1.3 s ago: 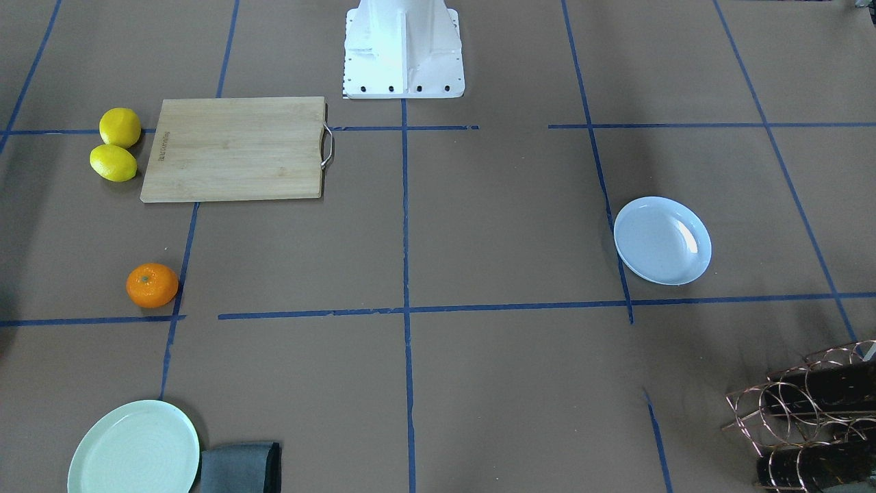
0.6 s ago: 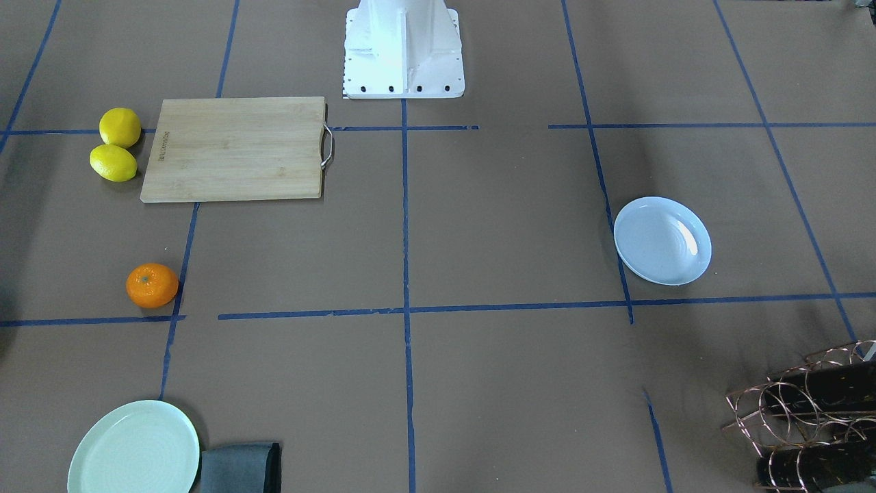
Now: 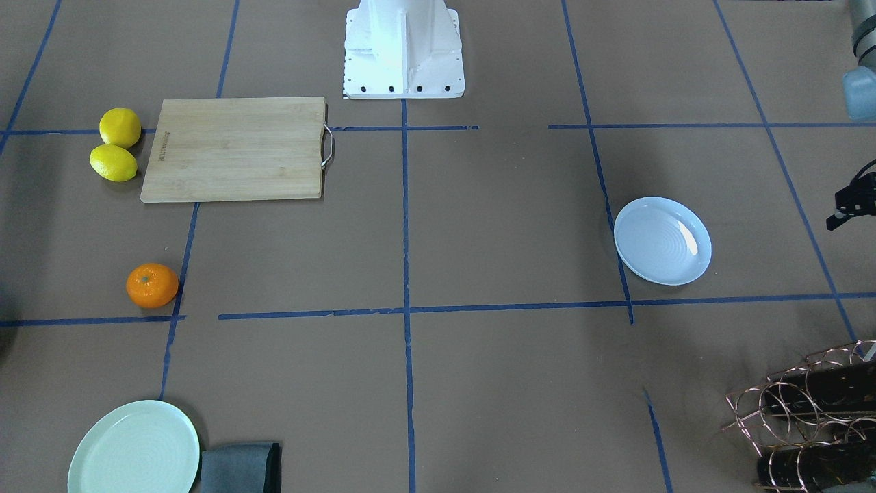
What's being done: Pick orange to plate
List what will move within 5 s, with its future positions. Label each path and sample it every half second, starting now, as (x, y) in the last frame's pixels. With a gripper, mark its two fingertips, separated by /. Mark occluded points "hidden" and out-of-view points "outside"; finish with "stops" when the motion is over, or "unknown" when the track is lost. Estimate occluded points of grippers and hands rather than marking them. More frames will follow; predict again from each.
pale blue plate: (662, 241) (662, 241) (662, 241) (662, 241) (662, 241) (660, 241) (657, 242) (653, 242) (640, 225) (555, 225) (442, 233)
robot's left gripper: outside/(830, 227) (787, 251)/(740, 233) (769, 251)/(723, 242) (736, 253)/(693, 247) (715, 253)/(687, 250) (708, 253)/(691, 251) (707, 253)/(695, 252) (699, 244)/(698, 244) (696, 217)/(695, 216) (586, 230)/(585, 230) (486, 223)/(485, 223)
robot's right gripper: outside outside outside outside outside outside outside outside outside outside (22, 232)/outside

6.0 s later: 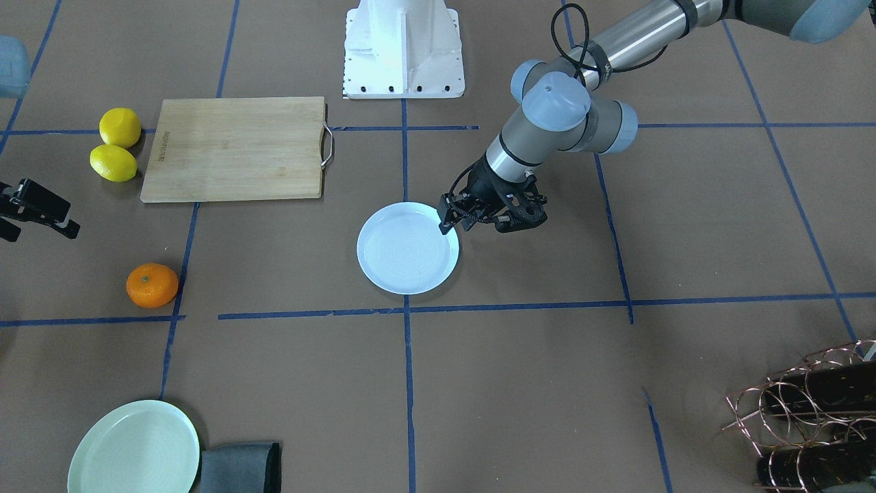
robot's left gripper: (462, 228)/(447, 231) (488, 219)/(447, 223) (515, 214)/(473, 218) (523, 213)/(481, 217) (525, 214)/(483, 218) (526, 215)/(484, 219) (526, 214)/(484, 217) (528, 212)/(486, 215) (528, 212)/(487, 215) (528, 212)/(487, 215) (535, 209)/(493, 210)
robot's right gripper: (76, 235)/(19, 239) (133, 242)/(79, 244) (178, 254)/(124, 257) (185, 265)/(130, 269) (176, 273)/(120, 278) (179, 290)/(123, 293) (173, 293)/(117, 297) (173, 293)/(118, 296) (177, 291)/(122, 295) (175, 291)/(129, 294) (171, 284)/(126, 289)

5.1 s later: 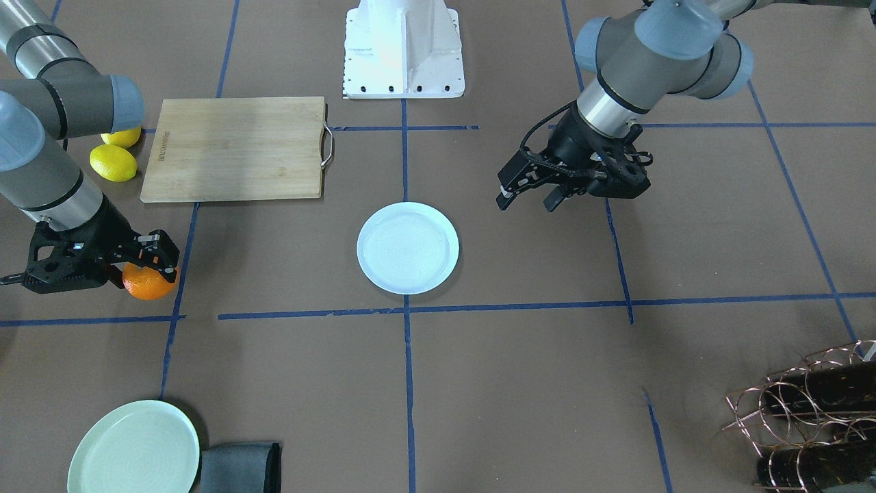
orange: (148, 278) (214, 262) (281, 245) (354, 226) (379, 234) (397, 246) (415, 259) stops
robot's left gripper: (546, 209)/(502, 206) (610, 220)/(562, 210) (690, 239)/(640, 232) (762, 248)/(706, 240) (797, 257)/(739, 249) (800, 255)/(743, 248) (802, 253)/(745, 247) (855, 249)/(789, 238) outside/(868, 219) outside/(873, 193) outside
robot's right gripper: (174, 280)/(129, 286) (245, 263)/(202, 268) (346, 236)/(306, 240) (392, 231)/(354, 236) (416, 246)/(378, 250) (427, 252)/(389, 256) (431, 244)/(383, 248) (373, 221)/(318, 222) (232, 220)/(164, 228) (40, 226)/outside outside

